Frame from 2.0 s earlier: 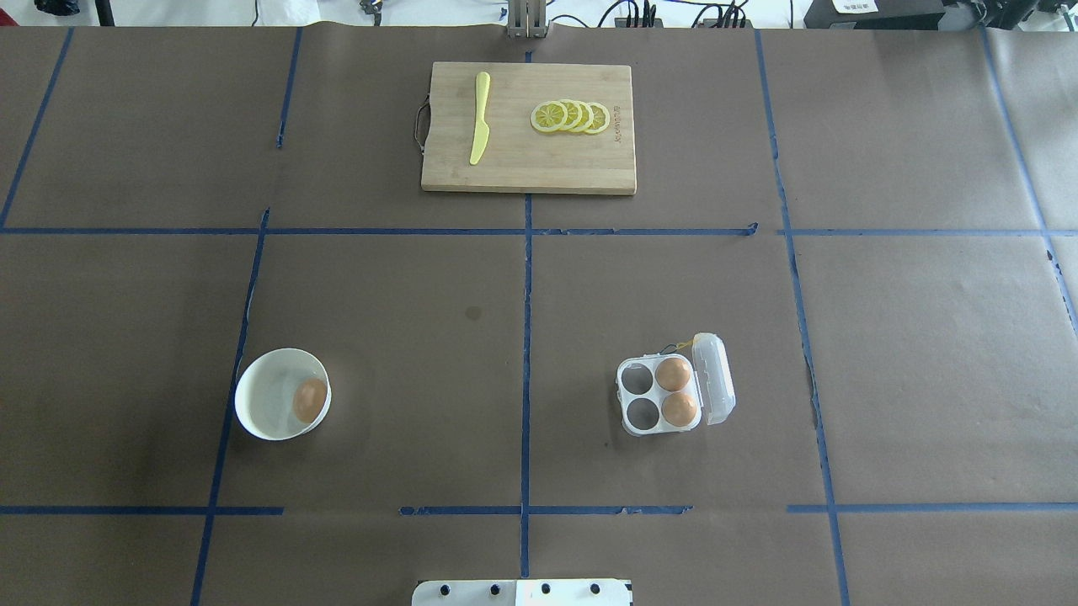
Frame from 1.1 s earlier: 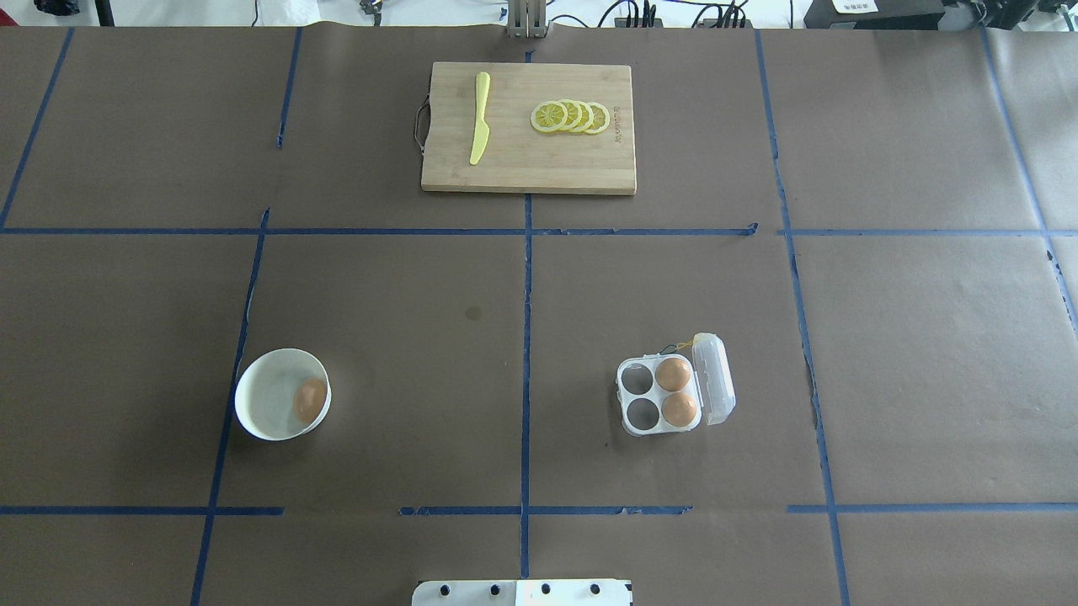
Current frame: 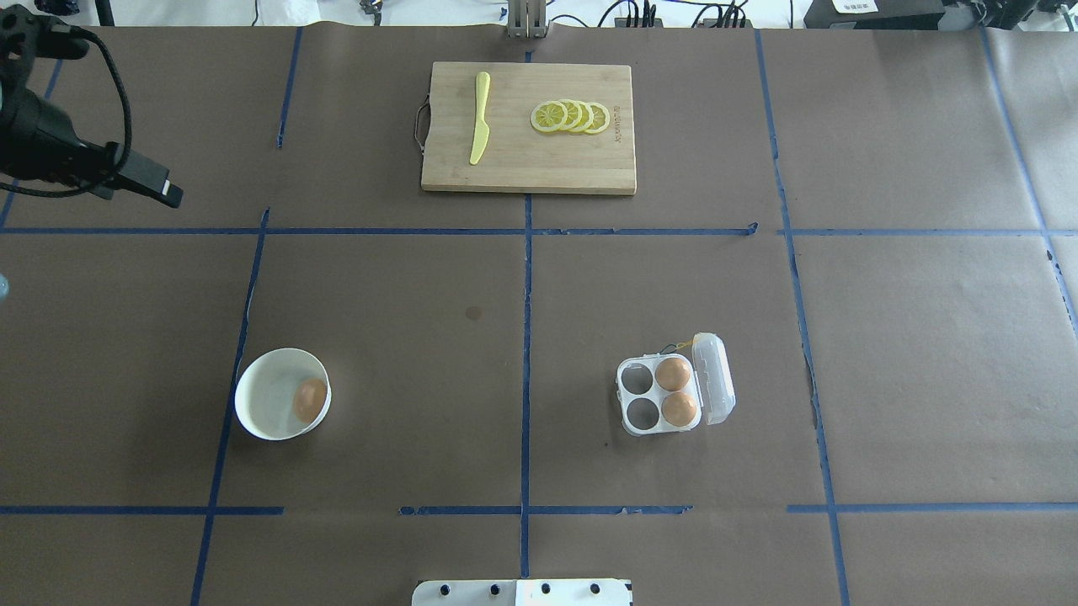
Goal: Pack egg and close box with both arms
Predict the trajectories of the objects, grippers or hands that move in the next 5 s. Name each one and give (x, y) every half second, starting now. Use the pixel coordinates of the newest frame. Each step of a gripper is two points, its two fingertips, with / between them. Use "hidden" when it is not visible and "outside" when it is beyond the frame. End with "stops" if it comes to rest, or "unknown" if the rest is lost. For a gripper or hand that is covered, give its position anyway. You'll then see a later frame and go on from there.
brown egg: (310, 399) (310, 399) (310, 399) (310, 399) (309, 400) (308, 402) (305, 407) (300, 409) (297, 410) stops
robot's left gripper: (141, 250)/(207, 248) (201, 367)/(271, 348) (233, 392)/(292, 374) (254, 387)/(308, 372) (260, 400)/(313, 386) (269, 407)/(321, 394) stops

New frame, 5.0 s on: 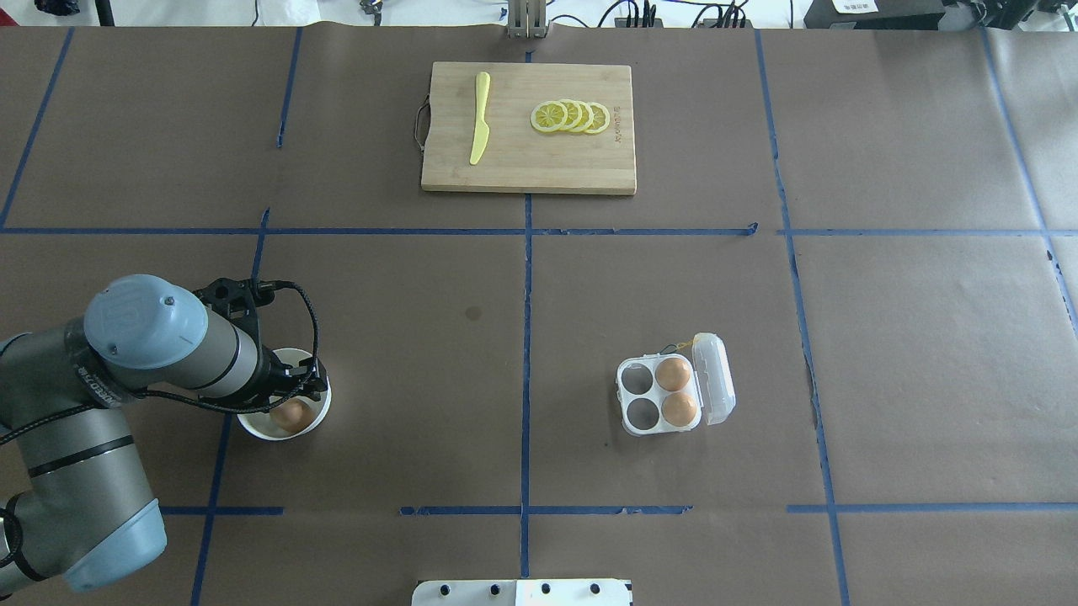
brown egg: (291, 414) (291, 414) (291, 416) (293, 418) (285, 401) (276, 360) (369, 320) (512, 351) (620, 371) (654, 374) (648, 376)
robot's left gripper: (271, 403)/(317, 393) (271, 406)/(317, 396) (272, 413)/(318, 403) (275, 418)/(318, 409) (263, 411)/(307, 401) (253, 359)/(300, 346) (411, 309)/(454, 295) (548, 355)/(589, 346) (610, 363)/(648, 357) (638, 368)/(677, 362) (629, 366)/(685, 358)

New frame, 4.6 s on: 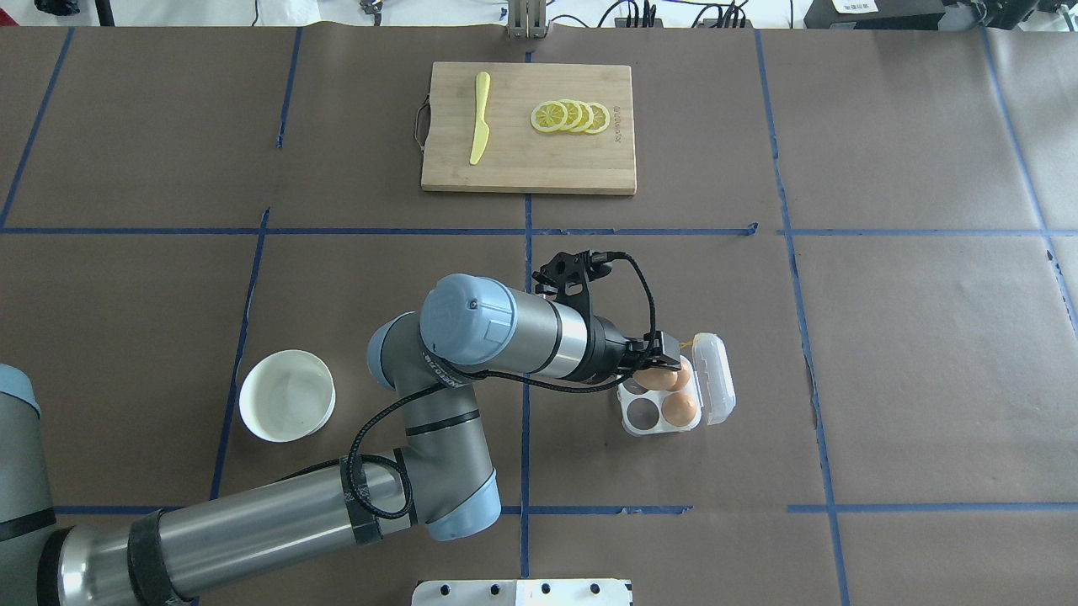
robot's left gripper: (639, 369)/(678, 363) (623, 358)/(683, 349) (560, 317)/(622, 305) (439, 252)/(507, 243) (259, 123)/(335, 126) (103, 31)/(185, 50) (71, 28)/(152, 53) (62, 43)/(142, 69) (20, 85)/(94, 118) outside outside
robot's right gripper: outside outside outside (1067, 232)/outside (907, 317)/(950, 324) (821, 376)/(821, 376) (724, 387)/(724, 387) (603, 388)/(603, 388) (529, 342)/(558, 348) (607, 227)/(678, 247) (837, 168)/(911, 158)

